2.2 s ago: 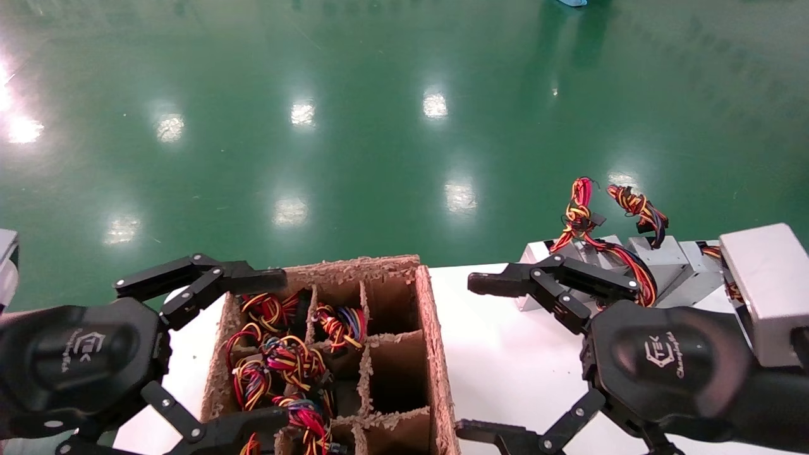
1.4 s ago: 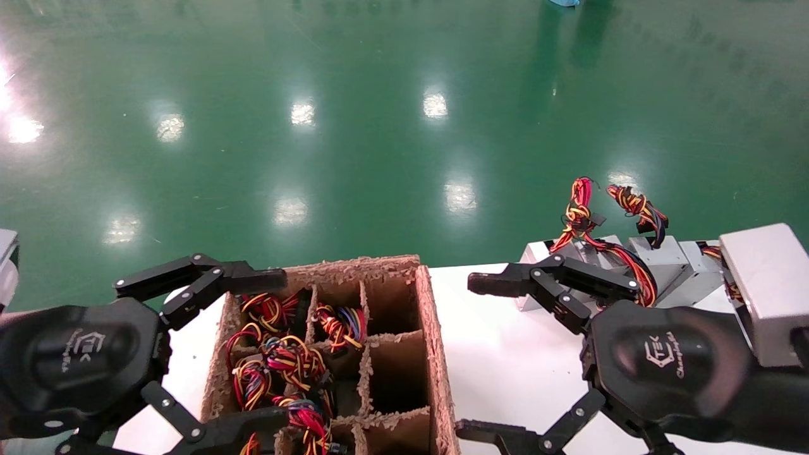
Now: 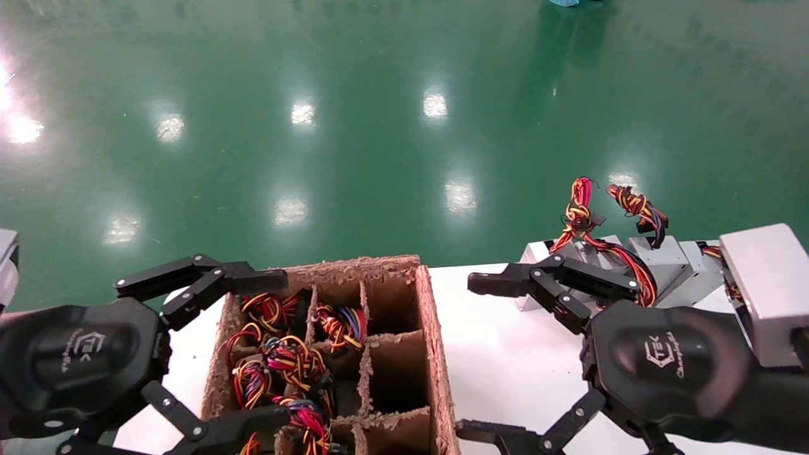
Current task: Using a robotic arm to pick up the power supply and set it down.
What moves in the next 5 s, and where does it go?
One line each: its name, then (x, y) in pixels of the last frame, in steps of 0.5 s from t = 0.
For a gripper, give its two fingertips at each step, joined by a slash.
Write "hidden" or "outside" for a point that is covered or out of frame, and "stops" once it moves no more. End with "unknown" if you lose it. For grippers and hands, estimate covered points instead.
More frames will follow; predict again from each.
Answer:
grey power supply with coloured cables: hidden hidden hidden hidden hidden hidden hidden hidden (420, 342) (519, 243) (554, 265)
robot's left gripper: (287, 417)/(285, 285) (295, 403)/(293, 293) (307, 373)/(305, 313) (311, 349)/(310, 333) stops
robot's right gripper: (485, 448)/(486, 331) outside/(430, 419) outside outside outside outside outside outside (462, 201)/(462, 191) (577, 105)/(579, 102) (584, 174)/(587, 172)

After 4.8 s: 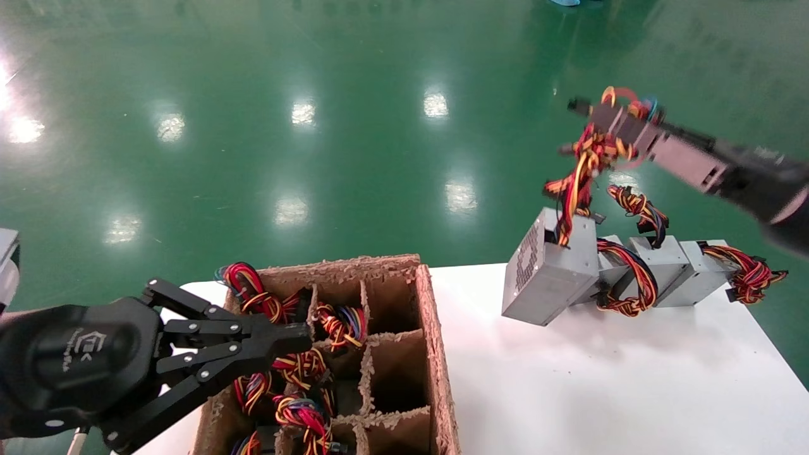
grey power supply with coloured cables: (557, 250) (549, 288) (563, 306) (575, 306) (576, 301) (575, 296) (573, 288) (569, 291) (572, 292) stops
robot's right gripper: (588, 145)/(590, 143) (582, 205)/(585, 204) (601, 227)/(605, 227) (619, 232)/(622, 233) (623, 224)/(626, 224) (620, 216)/(624, 217) (616, 212)/(619, 213) (610, 217)/(614, 218) (618, 209)/(627, 212) (615, 192)/(639, 197) (606, 162)/(644, 165)

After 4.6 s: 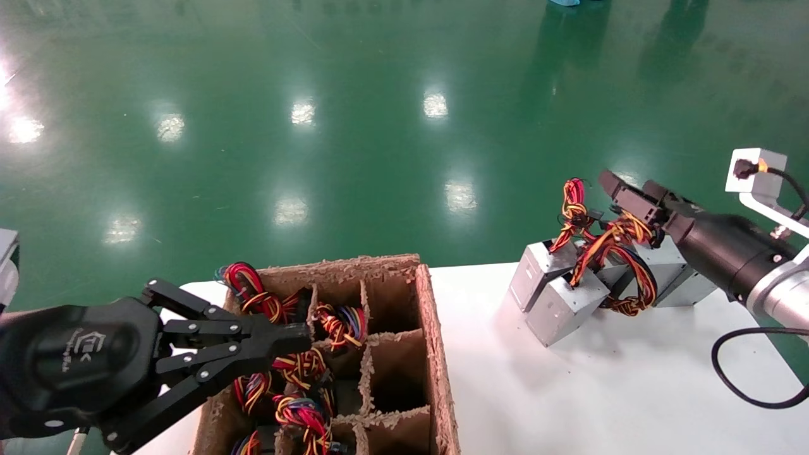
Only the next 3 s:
robot's left gripper: (311, 344)/(311, 338) (311, 344)/(311, 338) (311, 344)/(311, 338) (311, 344)/(311, 338) (311, 355)/(309, 328) (303, 386)/(301, 304) (291, 410)/(289, 288)
robot's right gripper: (615, 187)/(643, 192) (601, 155)/(640, 156) (561, 153)/(601, 144) (518, 193)/(554, 166) (489, 259)/(517, 207) (482, 368)/(495, 277) (494, 454)/(492, 329)

